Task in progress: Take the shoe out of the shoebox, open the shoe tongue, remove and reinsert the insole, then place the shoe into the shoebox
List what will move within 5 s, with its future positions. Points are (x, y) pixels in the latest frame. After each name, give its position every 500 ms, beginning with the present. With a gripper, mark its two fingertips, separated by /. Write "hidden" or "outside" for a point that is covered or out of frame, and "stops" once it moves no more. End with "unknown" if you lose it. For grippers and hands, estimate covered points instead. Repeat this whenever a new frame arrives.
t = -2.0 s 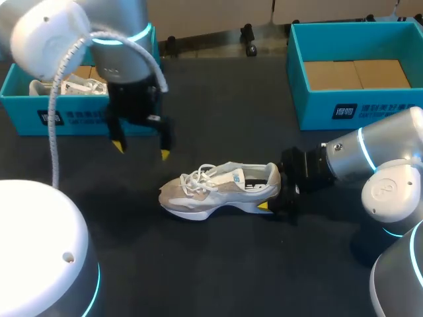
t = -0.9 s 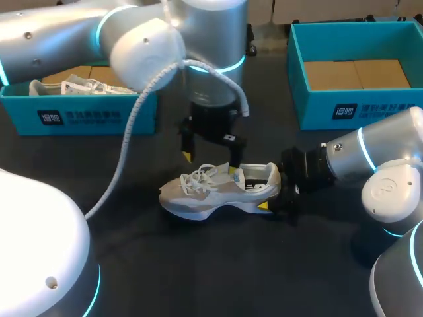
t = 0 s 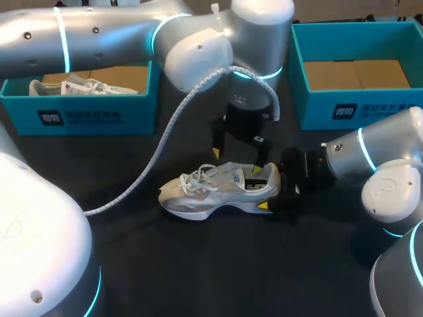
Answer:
robot's left gripper: (222, 156)/(253, 170) (218, 162)/(249, 176) (204, 167)/(236, 178) (190, 161)/(223, 170) (187, 164)/(207, 169) (196, 169)/(197, 170) (193, 158)/(194, 159) (180, 160)/(180, 161) (169, 170)/(169, 171) (166, 178)/(168, 183) (165, 163)/(177, 188)

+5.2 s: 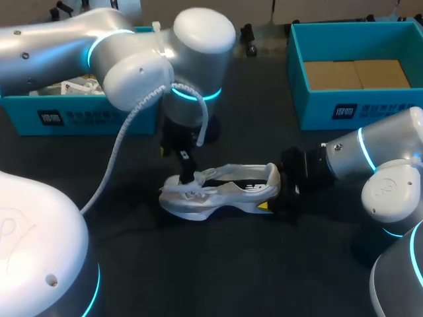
robot's left gripper: (166, 157)/(181, 184) (183, 143)/(197, 169) (196, 152)/(200, 167) (217, 166)/(217, 166) (229, 182)/(229, 183) (233, 184)/(233, 184) (235, 182)/(235, 182) (247, 179)/(247, 179) (247, 178)/(247, 179) (239, 190)/(239, 190) (237, 194)/(237, 198)

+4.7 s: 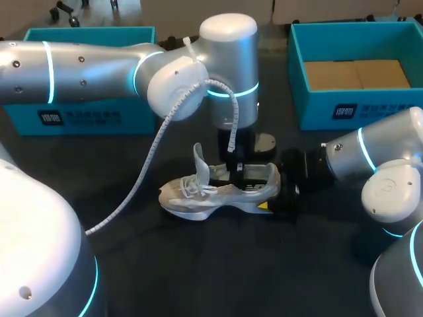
blue and black insole: (223, 192) (223, 192) (223, 192) (223, 191) (223, 188) (222, 185) (222, 182) (224, 181) (227, 180) (231, 181) (231, 182)
robot's left gripper: (237, 194)/(237, 195) (237, 192)/(236, 201) (238, 191)/(237, 202) (235, 192)/(235, 194) (230, 187)/(230, 188) (227, 182)/(227, 183) (224, 178)/(224, 179) (228, 177)/(228, 178) (235, 175)/(234, 176) (238, 172)/(237, 179) (240, 168)/(236, 189)

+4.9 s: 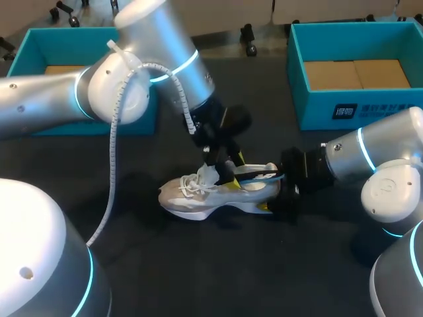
blue and black insole: (231, 182) (232, 182) (232, 182) (232, 182) (232, 182) (233, 181) (234, 180) (236, 178) (247, 171) (254, 169) (254, 155)
robot's left gripper: (240, 167)/(237, 187) (244, 170)/(240, 194) (249, 174)/(245, 198) (251, 172)/(248, 197) (253, 168)/(252, 191) (255, 175)/(255, 185) (255, 178)/(255, 180) (253, 172)/(253, 174) (264, 162)/(264, 163) (277, 150)/(277, 152) (281, 128)/(282, 130)

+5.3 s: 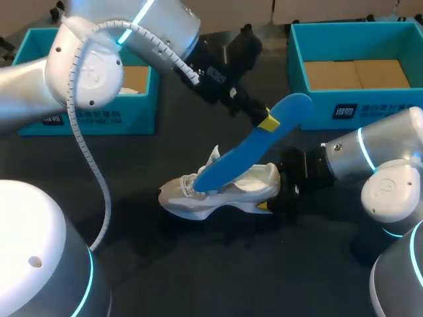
blue and black insole: (252, 145) (250, 135) (244, 124) (233, 111) (223, 99) (218, 93) (216, 91) (220, 80) (240, 93) (237, 101) (228, 106)
robot's left gripper: (275, 126)/(275, 127) (274, 111)/(275, 112) (270, 89)/(271, 89) (263, 71)/(264, 70) (239, 46)/(239, 45) (216, 39)/(216, 38) (220, 35)/(219, 34) (217, 20)/(216, 19) (233, 29)/(232, 28) (229, 44)/(228, 43) (223, 47)/(222, 45)

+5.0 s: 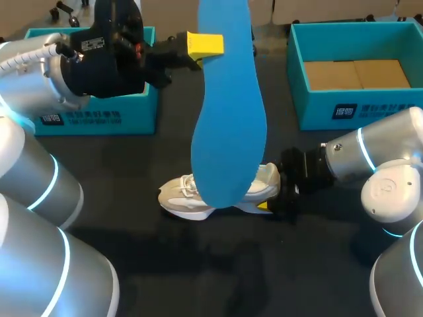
robot's right gripper: (259, 207)/(259, 182) (259, 208)/(259, 181) (261, 207)/(262, 180) (261, 199)/(264, 173) (263, 195)/(268, 168) (264, 188)/(270, 161) (256, 187)/(261, 159) (255, 188)/(260, 159) (254, 187)/(260, 159) (256, 176)/(260, 149) (248, 181)/(251, 155)

